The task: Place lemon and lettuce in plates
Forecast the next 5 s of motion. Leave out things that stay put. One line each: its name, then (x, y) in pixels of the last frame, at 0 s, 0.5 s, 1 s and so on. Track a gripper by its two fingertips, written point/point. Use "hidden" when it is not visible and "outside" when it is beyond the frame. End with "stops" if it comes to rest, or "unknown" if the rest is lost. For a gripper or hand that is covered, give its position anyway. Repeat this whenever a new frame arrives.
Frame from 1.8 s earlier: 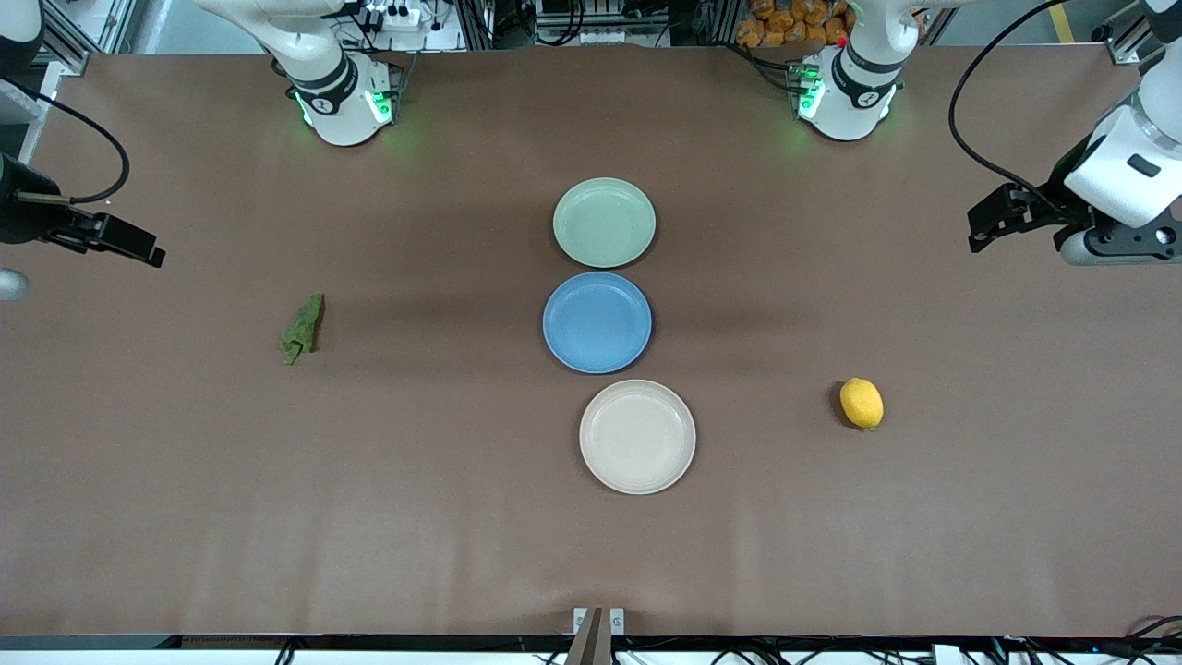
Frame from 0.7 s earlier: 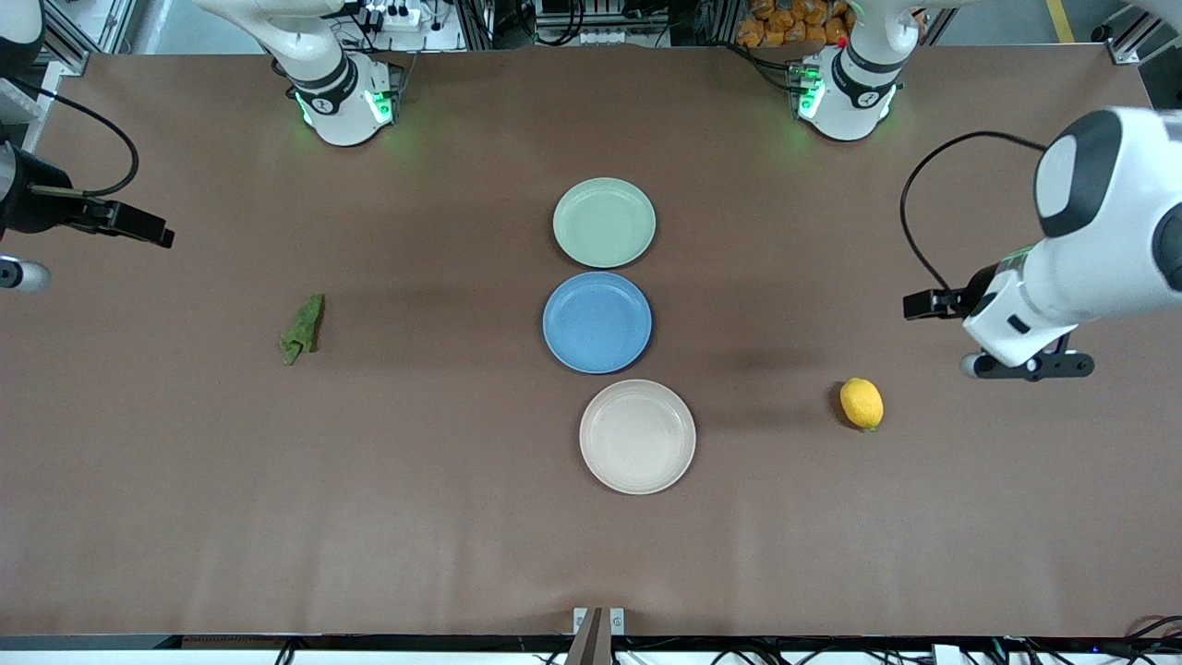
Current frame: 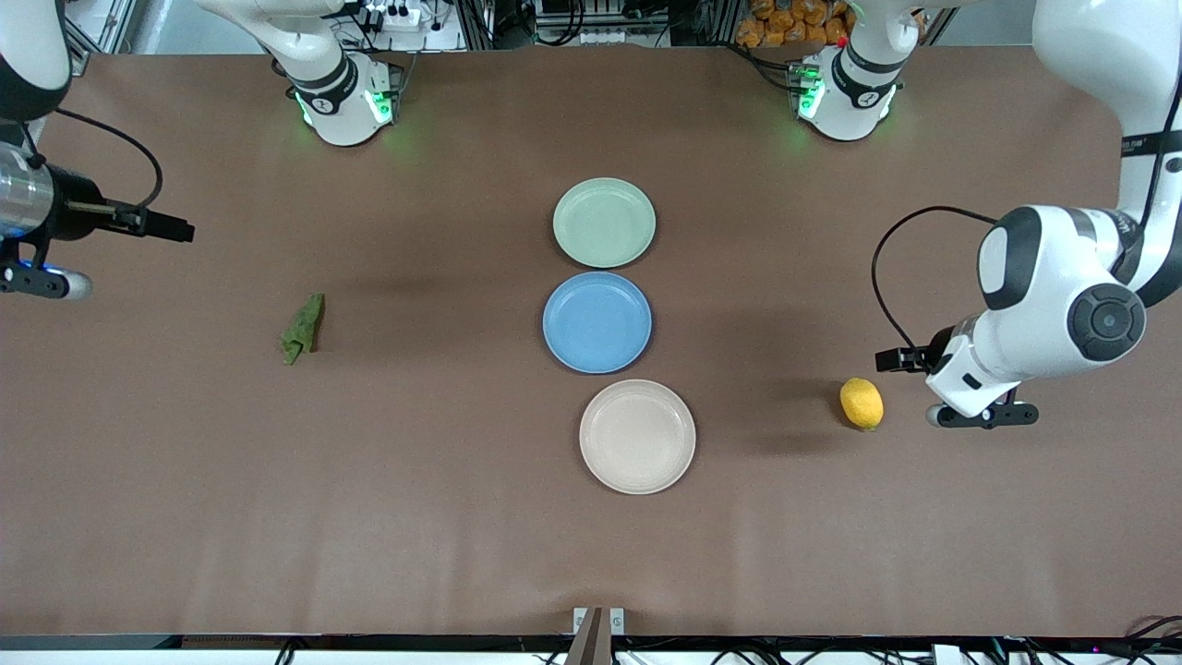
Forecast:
yellow lemon: (861, 403) (861, 403) (861, 403) (861, 403) (858, 403) (854, 408) (844, 422) (817, 424) (761, 418) (695, 412) (667, 416)
green lettuce leaf: (303, 327) (303, 327) (303, 327) (303, 327) (303, 327) (303, 327) (303, 327) (307, 327) (307, 319) (305, 307) (337, 286)
robot's left gripper: (883, 365)/(939, 362) (871, 382)/(923, 379) (857, 401)/(906, 394) (842, 407)/(889, 400) (835, 404)/(877, 398) (835, 406)/(868, 402) (816, 417)/(851, 415) (800, 418)/(835, 414) (737, 409)/(772, 400) (671, 410)/(703, 398) (643, 416)/(673, 402)
robot's right gripper: (125, 218)/(190, 232) (151, 248)/(209, 262) (198, 282)/(249, 295) (235, 294)/(282, 305) (253, 308)/(297, 319) (269, 315)/(312, 326) (278, 320)/(319, 330) (303, 325)/(316, 329) (306, 320)/(308, 321) (308, 307)/(310, 308) (344, 287)/(346, 288)

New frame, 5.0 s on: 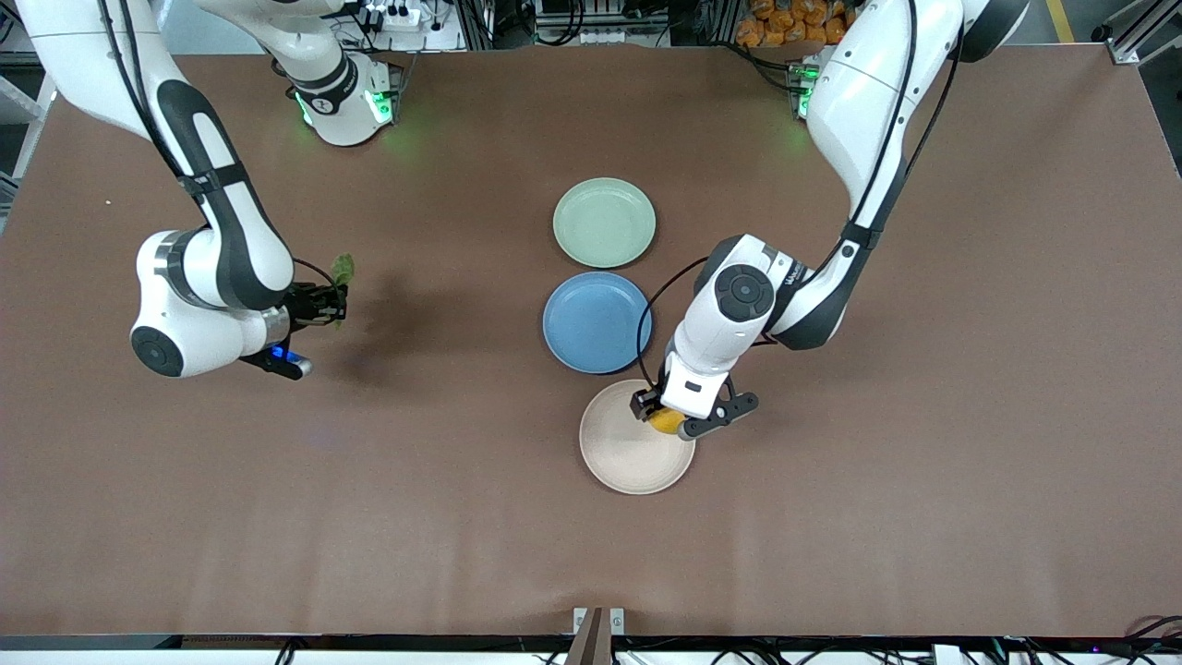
green lettuce leaf: (336, 286) (421, 259) (482, 235) (536, 222) (578, 213) (597, 211) (607, 215) stops
robot's left gripper: (643, 416)/(673, 402) (636, 425)/(669, 409) (660, 446)/(700, 422) (687, 450)/(727, 425) (723, 438)/(771, 422) (759, 414)/(812, 404) (811, 391)/(862, 375) (831, 376)/(880, 358) (843, 353)/(892, 337) (849, 328)/(899, 313) (847, 316)/(897, 302)
robot's right gripper: (343, 288)/(345, 288) (422, 265)/(424, 266) (476, 237)/(478, 237) (532, 226)/(534, 226) (569, 222)/(570, 223) (590, 220)/(592, 221) (603, 212)/(605, 213) (593, 207)/(622, 225) (566, 201)/(607, 226) (491, 205)/(541, 227) (401, 219)/(460, 235)

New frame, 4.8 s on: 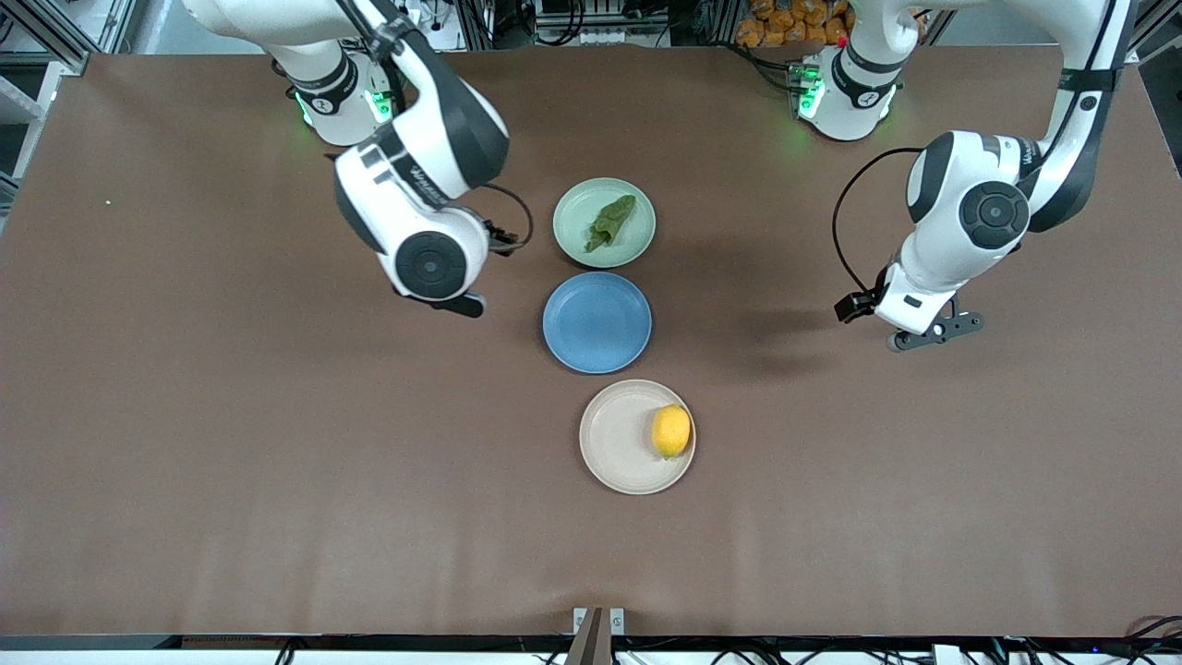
robot's left gripper: (847, 318)/(897, 304) (852, 313)/(904, 300) (862, 314)/(915, 301) (888, 339)/(948, 330) (931, 340)/(999, 333) (957, 310)/(1031, 306) (949, 294)/(1023, 291) (955, 271)/(1030, 270) stops
robot's right gripper: (442, 212)/(497, 230) (336, 228)/(399, 239) (238, 241)/(303, 250) (179, 248)/(245, 262) (134, 260)/(199, 277) (129, 271)/(194, 287) (131, 274)/(196, 290) (130, 264)/(193, 279) (102, 256)/(169, 271) (88, 249)/(157, 264) (91, 243)/(160, 258)

